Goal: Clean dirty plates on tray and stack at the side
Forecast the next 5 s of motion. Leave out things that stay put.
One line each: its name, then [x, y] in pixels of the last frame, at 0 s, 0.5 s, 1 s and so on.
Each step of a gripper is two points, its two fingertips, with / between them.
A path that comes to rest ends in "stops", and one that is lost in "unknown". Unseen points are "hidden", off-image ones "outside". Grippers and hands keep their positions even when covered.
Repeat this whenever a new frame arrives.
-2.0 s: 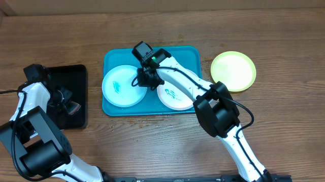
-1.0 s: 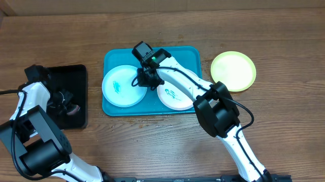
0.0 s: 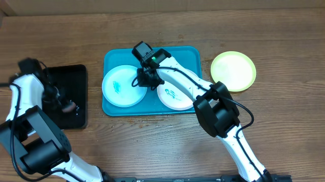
green and pink sponge: [68, 106] [84, 83] [123, 83] [123, 79] [132, 84] [122, 88] [129, 87] [134, 92] [137, 88] [140, 85] [119, 91]
light blue plate: [124, 86] [124, 86] [129, 85] [131, 85] [131, 84] [131, 84] stops
robot's left gripper: [62, 100]/[62, 100] [84, 80]/[84, 80] [122, 82]/[123, 82] [124, 76]/[124, 76] [132, 82]/[132, 82] [114, 89]/[115, 89] [133, 80]/[133, 80] [135, 95]/[136, 95] [142, 75]/[142, 75] [141, 81]/[141, 81] [114, 89]/[114, 89]
robot's right gripper: [148, 84]/[148, 84] [147, 84]/[147, 84] [153, 85]/[153, 85] [155, 84]/[155, 84] [155, 83]/[155, 83] [155, 83]/[155, 83] [157, 82]/[157, 82] stops

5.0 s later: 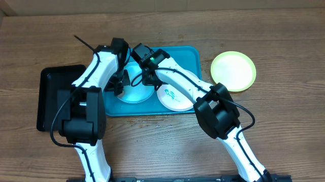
green and pink sponge: [119, 91] [96, 73] [70, 94] [68, 101] [70, 103] stops
light blue plate: [133, 82] [133, 82] [127, 79] [129, 60] [133, 62] [159, 64] [201, 55] [226, 70] [234, 73] stops
robot's left gripper: [114, 89]/[114, 89] [95, 68]/[95, 68] [66, 91]/[67, 91] [64, 98]/[64, 98] [63, 99]/[67, 96] [64, 99]/[67, 96] [63, 100]/[68, 95] stops
robot's right gripper: [157, 81]/[157, 81] [156, 81]/[156, 81] [143, 64]/[143, 64] [135, 52]/[135, 52] [137, 50]/[137, 50] [167, 49]/[167, 49] [243, 50]/[243, 50] [251, 71]/[262, 74] [218, 67]/[238, 73] [182, 72]/[202, 65] [182, 86]/[196, 77]

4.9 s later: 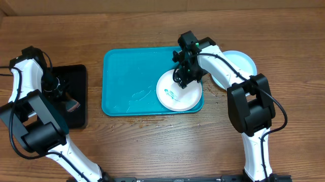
green and pink sponge: [71, 105] [71, 105] [71, 104] [71, 104] [70, 100] [79, 81] [120, 84] [134, 87] [135, 90] [135, 94] [122, 95]
white plate: [179, 89] [164, 90] [148, 91] [139, 90] [138, 90] [136, 90] stops
robot's left gripper: [65, 98]/[70, 93] [65, 98]/[69, 93] [63, 100]/[70, 93] [60, 104]/[66, 98] [62, 99]/[62, 99] [80, 75]/[81, 74] [130, 80]/[131, 80] [127, 84]/[128, 84] [125, 82]/[125, 82] [137, 91]/[137, 91] [114, 91]/[114, 91]
robot's right gripper: [181, 86]/[196, 76] [185, 83]/[185, 83] [163, 84]/[163, 84] [159, 85]/[159, 85] [159, 84]/[159, 84] [157, 83]/[157, 83] stops

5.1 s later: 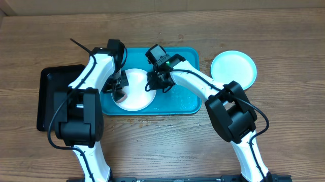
green and pink sponge: [119, 95] [135, 87] [124, 101] [97, 80] [67, 93] [66, 102] [64, 100] stops
white plate: [134, 89] [134, 89] [134, 90] [134, 90] [134, 90] [136, 88] [144, 74] [153, 51] [153, 56] [185, 55] [225, 53]
robot's left gripper: [115, 90]/[115, 89] [138, 84]/[138, 84] [120, 97]/[120, 97] [97, 69]/[97, 69] [60, 89]/[60, 89] [61, 96]/[63, 94] [54, 89]/[72, 72] stops
robot's right gripper: [156, 85]/[156, 85] [156, 85]/[156, 85] [156, 85]/[156, 85] [156, 85]/[156, 85] [156, 85]/[156, 85] [156, 85]/[156, 85] [167, 61]/[167, 61] [171, 41]/[171, 41] [161, 42]/[161, 42] [201, 45]/[202, 45] [254, 55]/[254, 55]

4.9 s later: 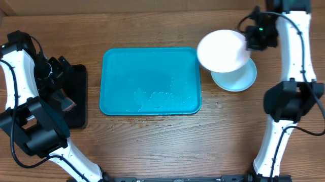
white plate: [223, 51] [231, 63] [234, 69] stops
robot's right gripper: [249, 51]/[249, 51] [255, 64]/[255, 64] [245, 68]/[266, 73] [248, 62]/[272, 68] [229, 89]/[256, 87] [215, 112]/[240, 104] [213, 109]/[237, 101] [220, 113]/[244, 99] [218, 111]/[242, 97] [222, 109]/[246, 98] [229, 105]/[253, 100]

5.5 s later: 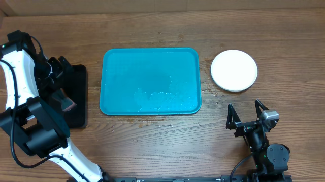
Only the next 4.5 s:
robot's left gripper: [56, 89]/[73, 71] [55, 89]/[73, 71] [56, 92]/[74, 74] [60, 82]/[86, 70] [83, 102]/[113, 102] [90, 107]/[117, 108] [90, 104]/[117, 105] [95, 107]/[121, 108] [93, 107]/[120, 108] [92, 107]/[119, 108]

